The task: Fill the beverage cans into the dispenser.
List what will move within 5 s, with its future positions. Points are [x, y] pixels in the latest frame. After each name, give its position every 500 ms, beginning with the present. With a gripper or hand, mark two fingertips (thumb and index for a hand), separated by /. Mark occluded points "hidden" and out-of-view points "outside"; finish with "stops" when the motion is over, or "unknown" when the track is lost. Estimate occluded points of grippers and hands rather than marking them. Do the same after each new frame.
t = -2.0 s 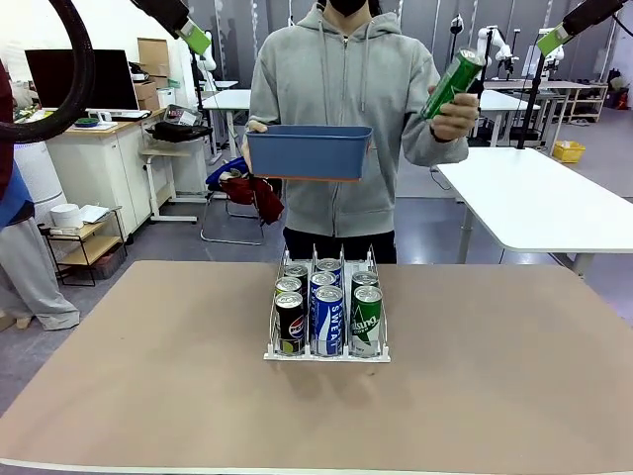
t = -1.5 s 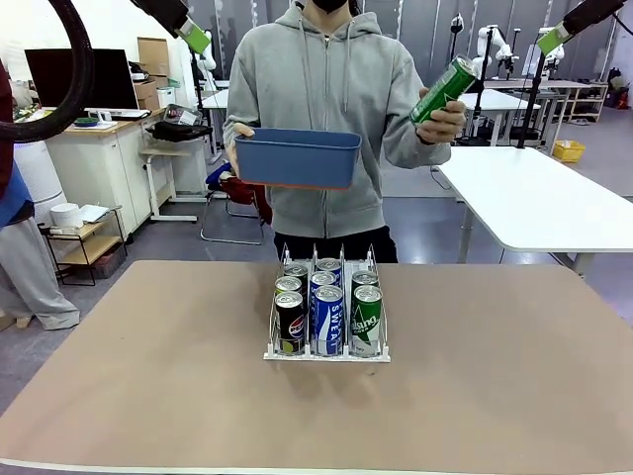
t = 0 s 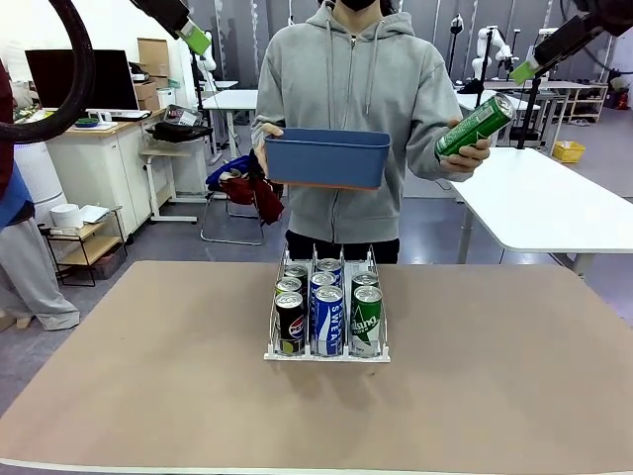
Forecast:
green soda can: [475, 127] [475, 125] [471, 124] [469, 128] [467, 131] stops
hand on the right: [451, 123]/[477, 143] [450, 122]/[476, 142] [445, 121]/[472, 141] [443, 124]/[471, 145] [442, 126]/[470, 148] [441, 128]/[469, 150] [441, 130]/[469, 151] [440, 131]/[470, 152] [441, 130]/[470, 152] [442, 129]/[471, 150] [448, 125]/[478, 155]
robot's right gripper: [523, 81]/[508, 85] [509, 97]/[497, 96] [509, 102]/[498, 103] [504, 113]/[494, 114] [494, 123]/[485, 125] [479, 132]/[469, 134] [475, 134]/[464, 138] [466, 140]/[463, 141] [468, 138]/[465, 139] stops

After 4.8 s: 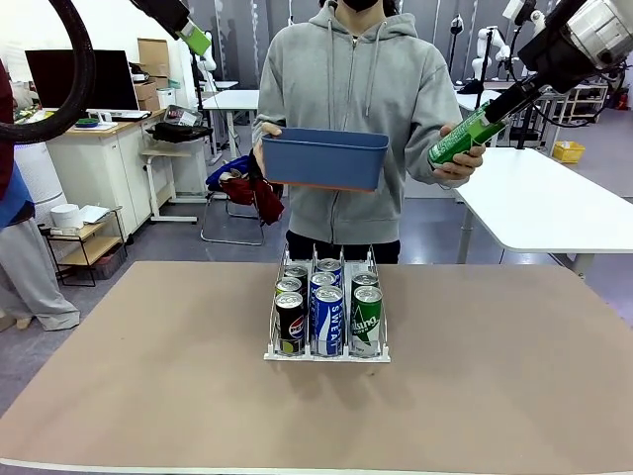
green soda can: [466, 136] [466, 136] [466, 137] [466, 137] [481, 148] [495, 173] [503, 215] [507, 238] [484, 252] [429, 294] [410, 307]
blue plastic bin: [325, 159] [316, 159] [308, 159] [324, 160] [339, 160] [345, 161] stops
hand on the left: [281, 133]/[263, 161] [271, 133]/[254, 161] [264, 134]/[247, 162] [279, 138]/[263, 165] [292, 139]/[279, 167] [296, 139]/[286, 169] [292, 141]/[287, 171] stops
hand on the right: [442, 129]/[471, 150] [456, 119]/[488, 163] [463, 117]/[499, 174] [411, 136]/[424, 178] [398, 138]/[397, 176] [404, 138]/[403, 175] stops
robot's right gripper: [473, 136]/[464, 138] [472, 137]/[464, 139] [472, 137]/[464, 140] [472, 137]/[464, 140] [473, 140]/[465, 142] [511, 162]/[511, 164] [518, 223]/[520, 235] [521, 220]/[523, 231] [490, 240]/[494, 255] [436, 284]/[437, 305] [411, 304]/[411, 326]

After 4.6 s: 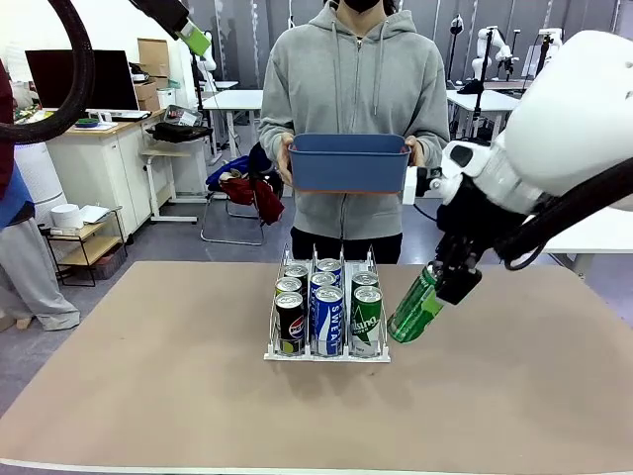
green soda can: [418, 303] [408, 308] [397, 314] [388, 318] [382, 315] [377, 312] [373, 313] [370, 320] stops
green soda can: [366, 321] [366, 321] [366, 321] [366, 319] [365, 312] [364, 304] [363, 301] [360, 302] stops
green soda can: [364, 304] [364, 304] [364, 304] [364, 302] [363, 296] [362, 289] [362, 285] hidden hidden [364, 290] [364, 290]
robot's right gripper: [430, 290]/[431, 311] [407, 307]/[407, 328] [398, 310]/[398, 331] [395, 306]/[394, 327] [381, 302]/[378, 322] [374, 298]/[372, 318] [378, 304]/[376, 323] [372, 311]/[372, 328] [372, 303]/[372, 329] [370, 267]/[365, 292] [375, 235]/[362, 259]

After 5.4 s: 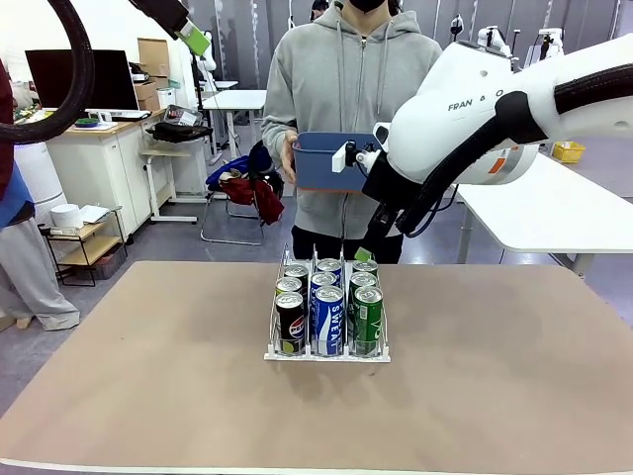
robot's right gripper: [371, 237]/[359, 262] [371, 236]/[359, 260] [405, 173]/[393, 189] [447, 104]/[431, 114] [469, 50]/[450, 56] [481, 32]/[462, 39] [482, 33]/[462, 40] [469, 50]/[453, 55] [471, 53]/[458, 59] stops

